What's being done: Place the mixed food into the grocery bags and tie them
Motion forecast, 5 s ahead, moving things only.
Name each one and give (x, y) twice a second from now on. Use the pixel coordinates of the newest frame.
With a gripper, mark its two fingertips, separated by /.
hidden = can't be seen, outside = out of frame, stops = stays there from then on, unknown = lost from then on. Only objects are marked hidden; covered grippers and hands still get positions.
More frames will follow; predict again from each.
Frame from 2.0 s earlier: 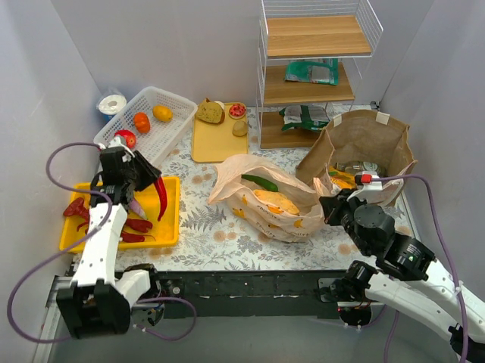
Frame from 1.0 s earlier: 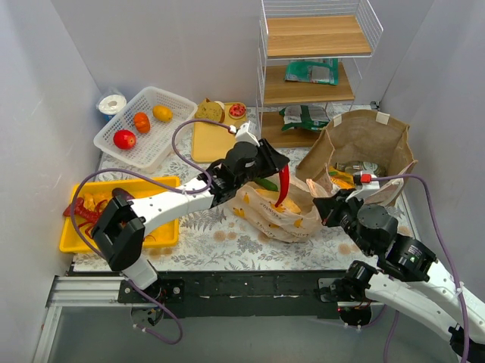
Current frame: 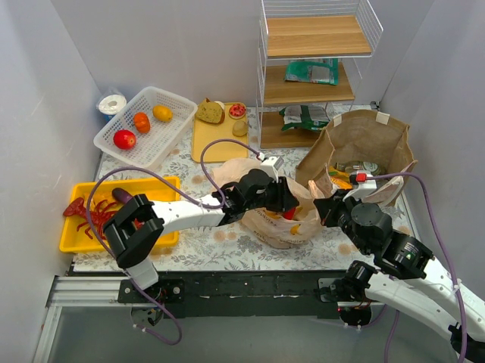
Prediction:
purple eggplant: (130, 203) (130, 203) (130, 203) (130, 203) (147, 182) (201, 164) (277, 187) (277, 179) (274, 199) (269, 207) (266, 210)
robot's left gripper: (293, 201)/(298, 202) (266, 185)/(290, 192) (131, 180)/(152, 163) (117, 204)/(132, 187) (131, 200)/(137, 193) (214, 157)/(222, 156) (279, 190)/(287, 191) (272, 180)/(280, 179) (273, 205)/(281, 203) (265, 207)/(289, 203) (215, 177)/(242, 177)

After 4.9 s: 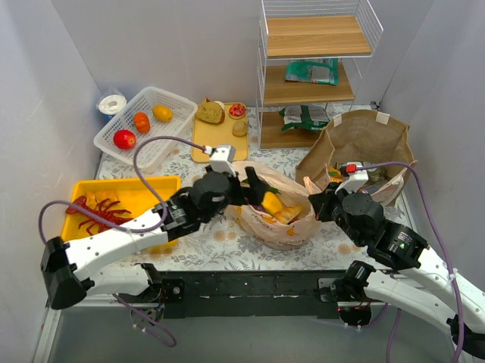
purple eggplant: (265, 209) (267, 211) hidden hidden (294, 212) (292, 213) (291, 214) hidden hidden hidden (292, 219)
banana-print plastic bag: (266, 205) (266, 205) (268, 198) (266, 192) (272, 204) (267, 203) (265, 208) (265, 209) (265, 209) (266, 209) (270, 208)
green cucumber: (261, 185) (261, 185) (260, 184) (255, 189) (254, 196) (254, 196) (254, 197) hidden hidden hidden hidden
robot's left gripper: (240, 182)/(267, 185) (194, 198)/(219, 197) (219, 211)/(220, 211) (227, 170)/(227, 170) (225, 186)/(227, 186) (197, 142)/(223, 150) (181, 124)/(208, 125) (183, 142)/(207, 142) (182, 144)/(205, 142) (185, 143)/(208, 143) (197, 136)/(215, 150)
robot's right gripper: (310, 196)/(310, 196) (309, 196)/(309, 196) (307, 191)/(307, 191) (320, 148)/(320, 148) (307, 178)/(322, 174) (309, 164)/(332, 153) (220, 187)/(228, 159) (196, 222)/(188, 190) (201, 229)/(192, 201) (199, 212)/(199, 212) (216, 184)/(216, 184)

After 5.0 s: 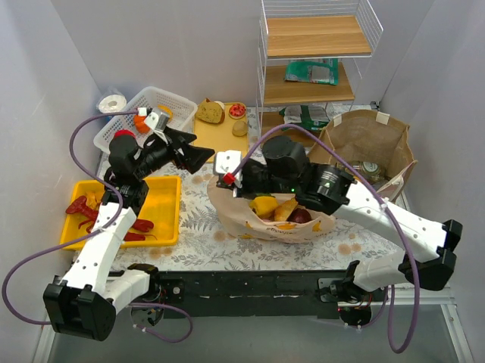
robot's left gripper: (197, 136)/(215, 150) (235, 158)/(236, 180) (253, 161)/(257, 183) (252, 156)/(258, 180) (270, 169)/(274, 193) (273, 195)/(276, 209) (270, 198)/(271, 198) (243, 186)/(243, 187) (234, 183)/(235, 184) (233, 183)/(234, 183) (231, 181)/(231, 181)
robot's right gripper: (216, 183)/(216, 183) (239, 171)/(239, 171) (246, 171)/(246, 171) (249, 171)/(249, 171) (250, 169)/(250, 169) (253, 167)/(253, 167) (254, 175)/(263, 157) (270, 166)/(281, 139) (281, 167)/(286, 142) (284, 179)/(290, 156) (291, 176)/(292, 173)

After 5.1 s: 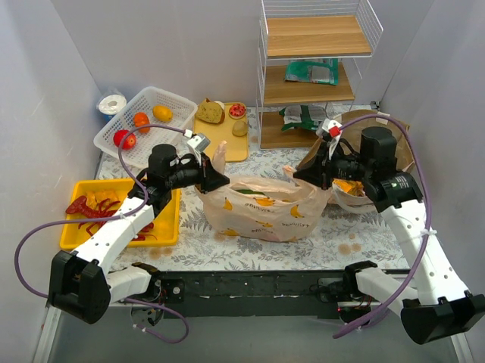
robot's left gripper: (229, 180)/(230, 180) (221, 171)/(221, 172) (220, 175)/(221, 175) (238, 187)/(238, 187) (262, 190)/(262, 191) (262, 203)/(263, 207) (261, 200)/(261, 213) (263, 203)/(263, 214) (267, 202)/(267, 207) stops
robot's right gripper: (293, 173)/(293, 173) (332, 155)/(332, 155) (335, 158)/(335, 158) (279, 161)/(279, 161) (255, 175)/(255, 175) (255, 174)/(255, 174) (253, 180)/(253, 180) (251, 181)/(251, 181) (249, 179)/(249, 179) (250, 179)/(250, 179) (251, 187)/(260, 173)

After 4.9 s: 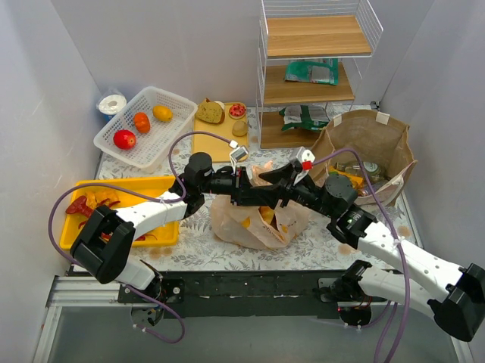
robot's left gripper: (268, 204)/(268, 204) (271, 215)/(271, 215) (273, 220)/(273, 221) (273, 219)/(273, 220) (269, 207)/(272, 223) (274, 200)/(279, 215) (276, 201)/(279, 206) (276, 201)/(277, 202) (276, 200)/(277, 201) (275, 198)/(275, 199) (270, 199)/(270, 199)
robot's right gripper: (250, 187)/(258, 175) (270, 160)/(282, 150) (271, 180)/(279, 174) (272, 180)/(272, 180) (273, 178)/(273, 178) (271, 179)/(271, 179) (273, 180)/(273, 180) (282, 176)/(282, 176) (285, 178)/(285, 178) (281, 185)/(281, 185) (263, 204)/(263, 204)

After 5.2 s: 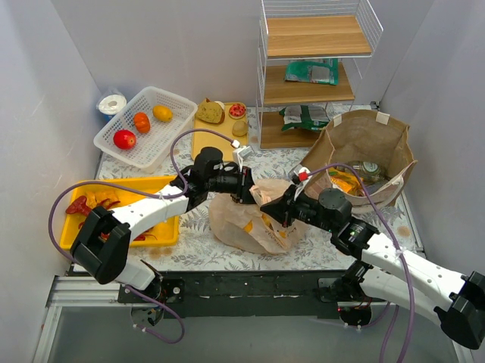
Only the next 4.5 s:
robot's left gripper: (266, 200)/(267, 200) (259, 200)/(264, 201) (245, 194)/(256, 201) (241, 197)/(252, 209) (254, 197)/(263, 211) (256, 204)/(261, 218) (258, 209)/(258, 210) (256, 204)/(257, 204) (258, 207)/(259, 208) (261, 214)/(265, 218)
robot's right gripper: (261, 207)/(261, 207) (258, 215)/(258, 215) (260, 215)/(260, 215) (260, 216)/(260, 216) (260, 216)/(260, 216) (261, 215)/(261, 215) (261, 215)/(261, 215) (255, 227)/(255, 227) (258, 227)/(258, 227) (257, 231)/(257, 231)

